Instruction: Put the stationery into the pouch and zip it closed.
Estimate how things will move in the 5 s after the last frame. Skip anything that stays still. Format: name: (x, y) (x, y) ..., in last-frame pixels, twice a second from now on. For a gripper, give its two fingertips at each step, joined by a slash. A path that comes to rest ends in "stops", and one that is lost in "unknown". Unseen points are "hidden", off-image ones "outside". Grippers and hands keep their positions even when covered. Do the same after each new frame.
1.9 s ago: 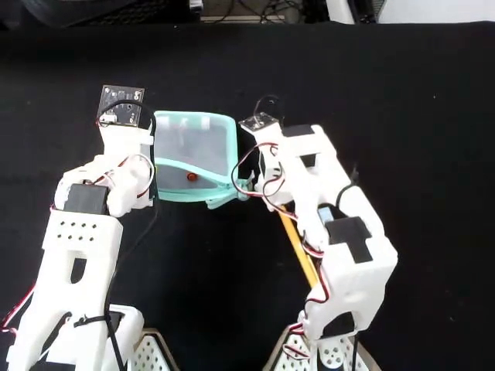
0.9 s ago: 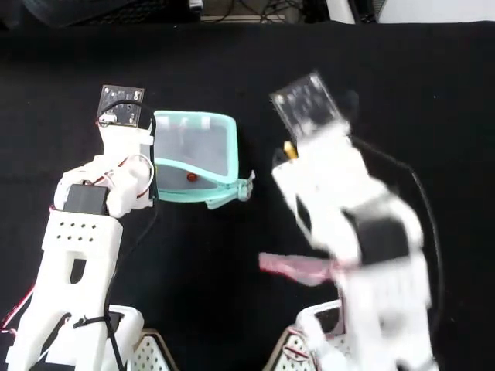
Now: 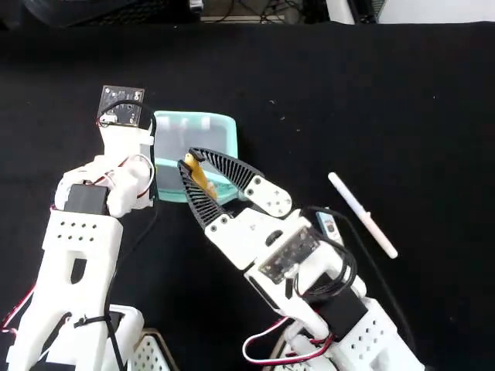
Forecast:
orange pen: (200, 177) (189, 170) (184, 168) (190, 177) (194, 188) (187, 183) (192, 168) (198, 160) stops
red-tipped pen: hidden hidden hidden (177, 174) (173, 175) (163, 173) (178, 173) (189, 173) stops
right gripper: (180, 161)/(191, 150) (167, 156)/(178, 145) (162, 159)/(173, 148) (177, 182)/(187, 171) (196, 212)/(206, 200) (190, 208)/(197, 195) (191, 199)/(206, 173) (263, 193)/(289, 169) (316, 190)/(343, 177) (330, 194)/(352, 183) (340, 196)/(356, 188)

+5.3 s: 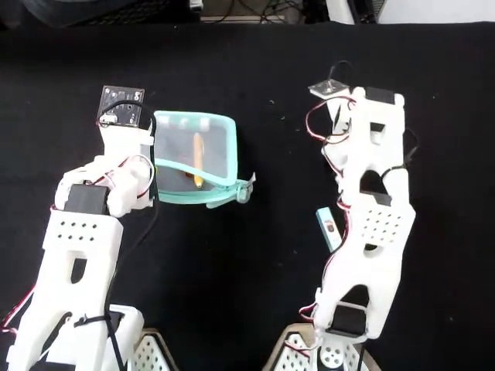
orange pen: (198, 160) (198, 160) (198, 160) (198, 160) (198, 160) (196, 160) (191, 160) (186, 160) (184, 159) stops
white pen: hidden (361, 208) hidden (251, 192) (231, 189) (212, 186) (203, 185) (194, 185) (196, 189) (200, 194) (198, 195)
red-tipped pen: (189, 173) (189, 173) (189, 173) (189, 173) hidden hidden hidden (169, 180) (168, 179) (165, 178) (164, 178)
right gripper: (343, 195)/(353, 190) (340, 184)/(350, 179) (299, 195)/(309, 186) (257, 197)/(267, 184) (226, 194)/(238, 180) (208, 189)/(220, 175) (203, 183)/(215, 170) (199, 176)/(211, 165) (199, 184)/(210, 172) (201, 196)/(210, 183) (197, 204)/(205, 191)

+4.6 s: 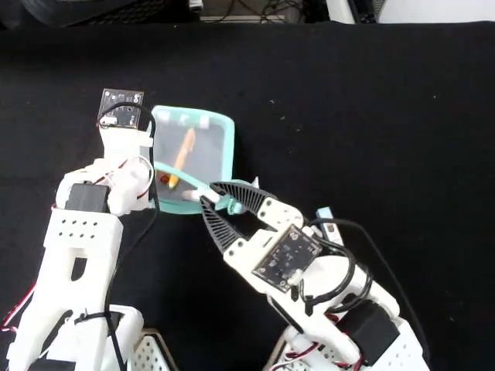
white pen: (201, 195) (197, 195) (192, 195) (187, 193) (190, 167) (193, 153) stops
eraser in blue sleeve: (330, 230) (330, 230) (330, 230) (330, 230) (330, 230) hidden hidden hidden (325, 226) (310, 217) (261, 198)
right gripper: (201, 198)/(210, 185) (196, 205)/(204, 193) (191, 213)/(198, 201) (183, 215)/(190, 204) (172, 197)/(188, 181) (214, 198)/(236, 177) (263, 209)/(285, 190) (295, 219)/(318, 205) (309, 220)/(330, 210) (295, 209)/(313, 201) (240, 196)/(255, 181)

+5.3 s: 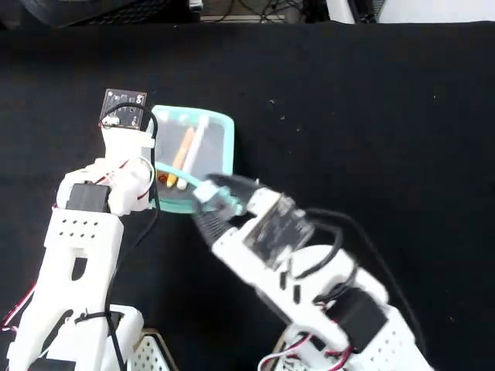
teal mesh zipper pouch: (191, 159) (191, 159) (188, 164) (182, 176) (182, 177) (183, 178) stops
orange pen: (180, 158) (180, 158) (176, 163) hidden (173, 175) hidden hidden hidden hidden (179, 175) (180, 175)
white pen: (193, 153) (193, 153) (187, 157) hidden hidden hidden hidden hidden hidden (203, 179) (203, 179)
eraser in blue sleeve: (215, 198) (175, 209) (189, 187) (179, 182) (171, 189) (173, 186) (175, 185) (178, 188) (186, 189) (193, 191) (192, 189)
red-tipped pen: (162, 177) (162, 177) (161, 175) (153, 172) (151, 175) (152, 175) (152, 175) (154, 176) (157, 176) (159, 176) (161, 176)
left gripper: (147, 167)/(152, 167) (147, 167)/(152, 167) (143, 164)/(148, 164) (134, 156)/(140, 156) (133, 151)/(139, 151) (135, 150)/(141, 150) (136, 151)/(142, 151) (137, 151)/(142, 151) stops
right gripper: (194, 199)/(209, 178) (153, 211)/(166, 191) (168, 181)/(182, 165) (155, 178)/(171, 157) (146, 187)/(159, 165) (147, 183)/(161, 162) (149, 181)/(164, 160) (153, 185)/(169, 160) (163, 185)/(185, 153) (172, 185)/(201, 145) (210, 190)/(244, 155)

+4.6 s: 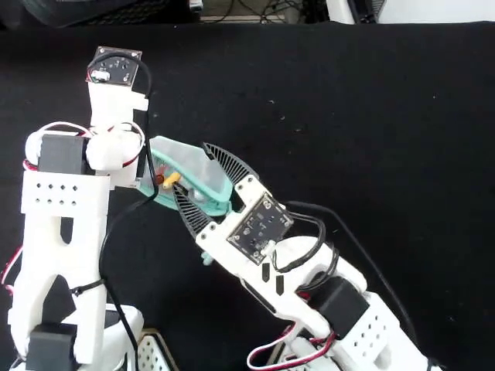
right gripper: (174, 185)/(204, 144) (219, 191)/(253, 158) (230, 212)/(257, 183) (216, 216)/(240, 188) (221, 214)/(239, 193) (240, 215)/(246, 202) (240, 216)/(255, 190) (236, 215)/(252, 191) (230, 214)/(240, 199) (227, 213)/(235, 202) (229, 217)/(236, 208)

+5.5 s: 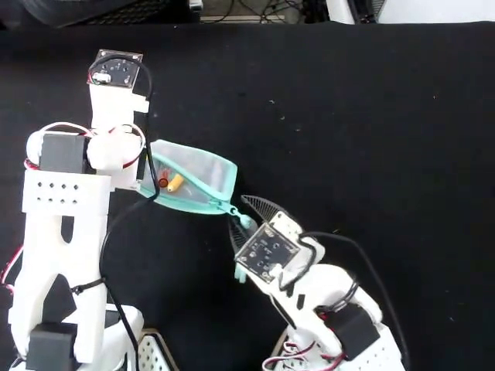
teal mesh zipper pouch: (189, 178) (188, 178) (188, 179) (188, 179) (188, 179) (187, 179) (187, 179) (188, 173) (190, 145) (165, 133) (147, 148)
orange pen: (183, 176) (181, 177) (181, 178) (181, 178) (181, 178) (180, 178) (180, 178) (182, 173) (189, 147) (164, 138) (160, 154)
white pen: (211, 180) (214, 180) (215, 180) (215, 180) (215, 180) (214, 180) (214, 180) (214, 175) (211, 149) (188, 138) (178, 149)
eraser in blue sleeve: (190, 189) (189, 189) (189, 189) (189, 189) (189, 189) (188, 189) (188, 189) (187, 181) (182, 142) (155, 126) (147, 140)
red-tipped pen: (163, 179) (163, 180) (162, 180) (162, 180) (162, 180) (162, 181) (162, 181) (163, 175) (170, 146) (151, 140) (142, 158)
left gripper: (140, 155)/(145, 155) (139, 156)/(145, 156) (139, 156)/(145, 156) (139, 156)/(145, 156) (139, 156)/(145, 156) (138, 157)/(143, 157) (139, 158)/(145, 158) (140, 153)/(145, 153) (143, 127)/(148, 127) (113, 126)/(119, 126) (104, 145)/(110, 145)
right gripper: (230, 216)/(242, 196) (231, 219)/(243, 199) (231, 220)/(243, 199) (231, 219)/(242, 200) (231, 219)/(237, 207) (232, 222)/(247, 197) (233, 224)/(246, 200) (232, 215)/(240, 200) (230, 170)/(240, 151) (214, 136)/(224, 115) (202, 135)/(209, 115)

